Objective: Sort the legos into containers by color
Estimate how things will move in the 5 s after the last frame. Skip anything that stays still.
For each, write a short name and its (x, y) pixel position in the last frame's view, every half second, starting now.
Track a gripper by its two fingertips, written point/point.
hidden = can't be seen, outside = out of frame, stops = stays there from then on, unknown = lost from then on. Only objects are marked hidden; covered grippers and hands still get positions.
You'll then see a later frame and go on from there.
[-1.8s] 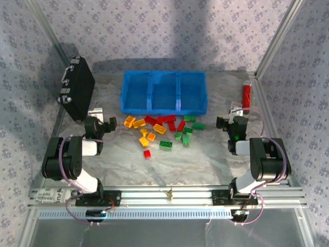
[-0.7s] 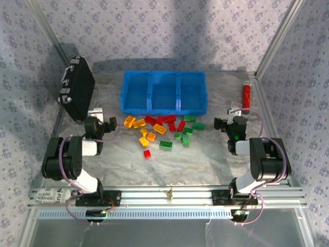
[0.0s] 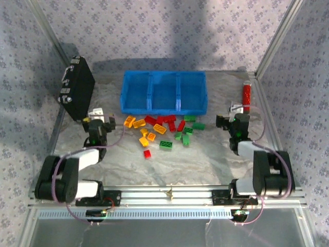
small yellow lego brick: (144, 142) (144, 142) (144, 142) (144, 142) hidden hidden hidden hidden hidden hidden (167, 94)
robot's left gripper: (89, 119)/(108, 116) (102, 113)/(121, 109) (118, 133)/(135, 133) (124, 142)/(140, 142) (131, 147)/(146, 148) (138, 143)/(150, 144) (139, 143)/(147, 143) (136, 140)/(142, 140) (137, 127)/(143, 127) (158, 98)/(166, 99) (144, 110)/(161, 112)
robot's right gripper: (221, 116)/(239, 116) (223, 111)/(239, 118) (207, 125)/(224, 129) (199, 132)/(214, 134) (197, 131)/(212, 132) (199, 130)/(214, 131) (199, 132)/(214, 133) (199, 132)/(214, 133) (199, 132)/(214, 133) (199, 132)/(214, 133) (198, 136)/(210, 136)

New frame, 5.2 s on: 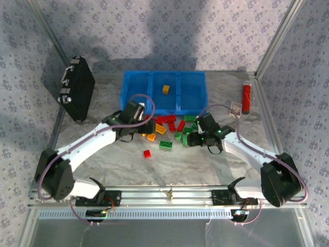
green lego brick: (186, 139) hidden (186, 139) hidden hidden hidden (187, 90) stops
small red lego brick: (147, 154) (147, 154) (147, 154) (147, 154) hidden hidden hidden hidden hidden hidden (145, 96)
robot's left gripper: (135, 125)/(152, 126) (123, 145)/(139, 143) (119, 147)/(136, 145) (120, 147)/(135, 146) (131, 146)/(145, 146) (140, 152)/(152, 153) (144, 155)/(151, 155) (142, 139)/(147, 139) (136, 99)/(141, 98) (129, 101)/(147, 100) (125, 136)/(139, 135)
robot's right gripper: (191, 141)/(202, 139) (183, 141)/(193, 139) (185, 139)/(191, 138) (197, 97)/(204, 98) (188, 103)/(206, 102) (197, 112)/(214, 112) (200, 114)/(216, 115) (203, 117)/(218, 119) (202, 119)/(217, 120) (200, 123)/(215, 124) (187, 130)/(201, 128)

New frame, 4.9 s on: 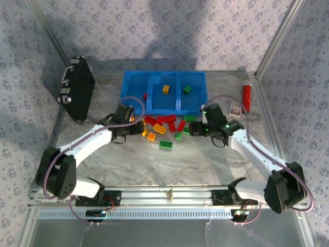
red lego brick: (172, 126) (172, 126) (172, 126) (172, 126) hidden (131, 94) (136, 93) stops
robot's left gripper: (125, 128)/(140, 127) (126, 143)/(138, 140) (121, 145)/(133, 142) (120, 146)/(131, 143) (117, 146)/(128, 142) (119, 145)/(130, 143) (141, 136)/(153, 138) (173, 121)/(184, 126) (179, 124)/(187, 130) (177, 127)/(185, 133) (177, 129)/(183, 134)
robot's right gripper: (192, 129)/(207, 128) (170, 126)/(180, 122) (168, 126)/(177, 123) (169, 127)/(176, 125) (161, 116)/(166, 114) (137, 92)/(152, 87) (162, 94)/(180, 89) (198, 102)/(215, 102) (206, 110)/(222, 111) (206, 113)/(222, 114) (208, 114)/(224, 115)

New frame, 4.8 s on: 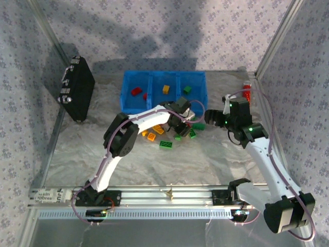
red lego brick: (186, 126) (172, 114) (157, 102) (142, 91) (139, 97) (136, 104) stops
long green lego brick: (198, 126) (198, 126) (198, 126) (198, 126) (198, 126) (198, 126) hidden hidden hidden hidden (186, 94)
robot's left gripper: (177, 127)/(185, 134) (178, 129)/(182, 133) (172, 122)/(176, 125) (134, 99)/(143, 100) (125, 110)/(143, 111) (124, 137)/(141, 137) (120, 143)/(137, 143) (119, 144)/(136, 143) stops
robot's right gripper: (208, 114)/(223, 115) (207, 114)/(223, 115) (206, 113)/(221, 115) (198, 116)/(214, 116) (196, 120)/(211, 121) (195, 126)/(209, 125) (194, 126)/(204, 126) (192, 106)/(202, 106) (184, 111)/(200, 109) (186, 132)/(198, 130) (188, 136)/(193, 135)

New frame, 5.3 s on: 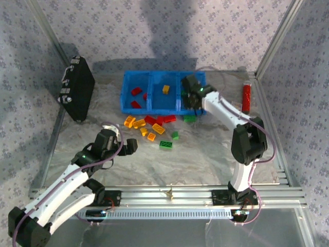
robot's left gripper: (117, 143)/(134, 142) (129, 146)/(146, 149) (159, 142)/(175, 147) (160, 140)/(175, 145) (156, 139)/(173, 145) (154, 139)/(170, 145) (158, 140)/(171, 146) (165, 144)/(170, 147) (176, 126)/(181, 129) (183, 91)/(200, 97) (177, 103)/(191, 112)
robot's right gripper: (190, 105)/(195, 105) (180, 111)/(197, 109) (190, 121)/(208, 121) (205, 120)/(222, 124) (205, 123)/(222, 127) (204, 123)/(221, 127) (204, 124)/(221, 128) (206, 123)/(223, 128) (213, 119)/(229, 125) (211, 120)/(228, 126) (192, 129)/(208, 129)

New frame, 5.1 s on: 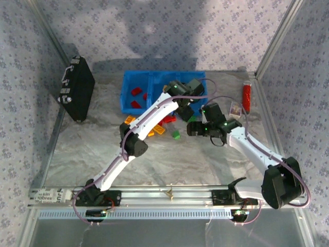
small green lego brick: (176, 135) (176, 135) hidden hidden hidden hidden hidden hidden hidden (193, 101) (193, 101)
long green lego brick: (190, 118) (190, 118) hidden hidden (190, 118) (190, 118) hidden (193, 122) (192, 123) (192, 119) (197, 98)
robot's left gripper: (171, 106)/(184, 116) (137, 122)/(154, 130) (129, 144)/(146, 148) stops
robot's right gripper: (190, 129)/(206, 129) (183, 133)/(198, 132) (169, 132)/(179, 130) (175, 136)/(181, 134) (183, 104)/(189, 103) (182, 106)/(200, 103) (185, 125)/(202, 124) (184, 119)/(200, 119) (184, 121)/(194, 121) (189, 120)/(194, 119) (189, 92)/(207, 93)

